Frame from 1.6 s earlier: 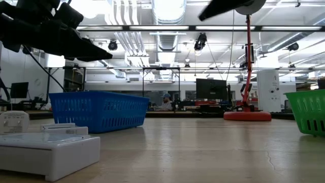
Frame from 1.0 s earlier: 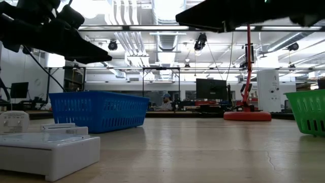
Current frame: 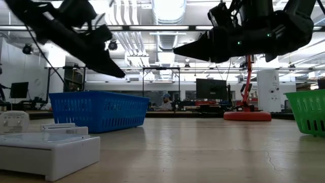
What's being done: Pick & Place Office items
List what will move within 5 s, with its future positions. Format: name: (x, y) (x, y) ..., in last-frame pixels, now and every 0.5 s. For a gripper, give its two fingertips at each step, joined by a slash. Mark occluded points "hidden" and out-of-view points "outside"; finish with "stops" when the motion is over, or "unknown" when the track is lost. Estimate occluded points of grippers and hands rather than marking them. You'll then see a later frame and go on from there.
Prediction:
robot's left gripper: (123, 76)/(124, 76) (121, 87)/(125, 89) (122, 101)/(126, 101) (117, 106)/(121, 107) (115, 114)/(119, 117) (116, 114)/(120, 116) (116, 114)/(120, 116) (116, 114)/(120, 116) (118, 115)/(119, 115) (115, 113)/(116, 114) (127, 93)/(127, 93)
robot's right gripper: (174, 51)/(175, 52) (178, 52)/(178, 52) (180, 50)/(180, 51) stops

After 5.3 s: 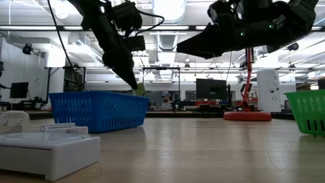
green and white plug adapter: (139, 89) (149, 80) (158, 70) (162, 67) (163, 68) (163, 68) (163, 68) (160, 71) (148, 83) (152, 78) (151, 77)
robot's left gripper: (136, 88)/(136, 88) (147, 79)/(147, 79) (154, 72)/(153, 71) (159, 66)/(158, 65) (161, 67)/(159, 67) (161, 67)/(159, 67) (161, 67)/(160, 66) (159, 70)/(157, 69) (148, 79)/(146, 79) (153, 75)/(151, 75) (161, 68)/(156, 66)
robot's right gripper: (177, 47)/(177, 50) (173, 53)/(173, 56) (170, 62)/(172, 65) (167, 61)/(169, 64) (166, 62)/(167, 65) (166, 62)/(167, 65) (166, 63)/(167, 65) (163, 69)/(163, 70) (151, 80)/(152, 79) (156, 76)/(157, 76) (156, 74)/(157, 74)

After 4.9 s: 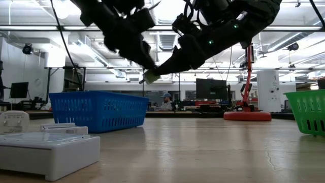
green and white plug adapter: (151, 76) (152, 80) (167, 68) (182, 55) (197, 43) (239, 35) (287, 34) (316, 48) (324, 68) hidden hidden
robot's left gripper: (158, 71)/(154, 70) (152, 59)/(143, 56) (138, 52)/(127, 47) (132, 48)/(120, 45) (131, 50)/(119, 48) stops
robot's right gripper: (155, 74)/(157, 74) (157, 77)/(158, 76) (159, 72)/(159, 72) (173, 54)/(173, 55) (203, 40)/(201, 42) (247, 31)/(242, 35) (302, 25)/(289, 32) outside/(321, 43) outside outside outside

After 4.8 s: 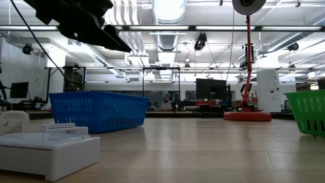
robot's left gripper: (131, 51)/(119, 48) (131, 51)/(119, 48) (130, 52)/(118, 49) (128, 55)/(116, 51) (126, 52)/(110, 39) (116, 65)/(103, 56) (100, 46)/(85, 38) (71, 77)/(43, 65) (47, 99)/outside (42, 109)/outside (38, 115)/outside
robot's right gripper: outside outside (317, 26)/(298, 39) (267, 29)/(262, 36) (241, 25)/(240, 30) (211, 18)/(208, 26) (180, 23)/(176, 29) (197, 20)/(190, 28) (205, 21)/(198, 29) (205, 25)/(198, 32) (205, 25)/(198, 33)

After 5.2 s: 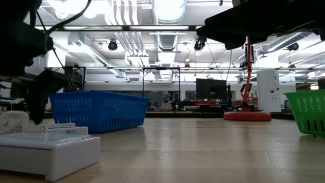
red and white plug adapter: (14, 124) (13, 124) (12, 124) (18, 105) (37, 62) (60, 14) hidden (116, 0) (123, 3) (134, 8) (139, 11)
robot's left gripper: (38, 123)/outside (31, 129)/outside (16, 130)/outside (21, 115)/outside (46, 74)/(24, 73) (69, 27)/(52, 23) outside (110, 1)/outside (132, 7)/(126, 2) (140, 15)/(135, 11) (145, 20)/(140, 17)
robot's right gripper: (205, 25)/(198, 33) (206, 28)/(199, 35) (206, 28)/(199, 36) (206, 28)/(199, 36) (206, 28)/(199, 36) (206, 28)/(199, 35) (205, 26)/(199, 34) (195, 8)/(191, 16) (174, 21)/(175, 25) (163, 19)/(168, 24) (149, 14)/(156, 22)

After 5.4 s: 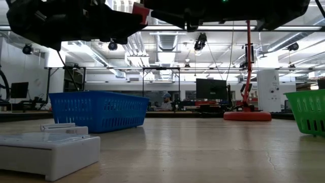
red and white plug adapter: (141, 13) (141, 13) (141, 13) (142, 13) (142, 13) (136, 24) (144, 20) stops
robot's left gripper: (145, 22)/(142, 19) (146, 21)/(142, 18) (146, 21)/(143, 17) (147, 21)/(143, 18) (147, 21)/(143, 18) (145, 30)/(140, 27) (146, 23)/(142, 20) (146, 23)/(142, 20) (146, 21)/(142, 18) (146, 23)/(141, 20) (146, 25)/(142, 22)
robot's right gripper: (146, 6)/(152, 15) (141, 5)/(147, 13) (141, 5)/(146, 12) (141, 6)/(146, 13) (141, 8)/(146, 14) (110, 23)/(114, 25) (124, 13)/(127, 15) (126, 13)/(131, 17) (133, 10)/(138, 13) (136, 10)/(141, 12) (144, 6)/(148, 9)

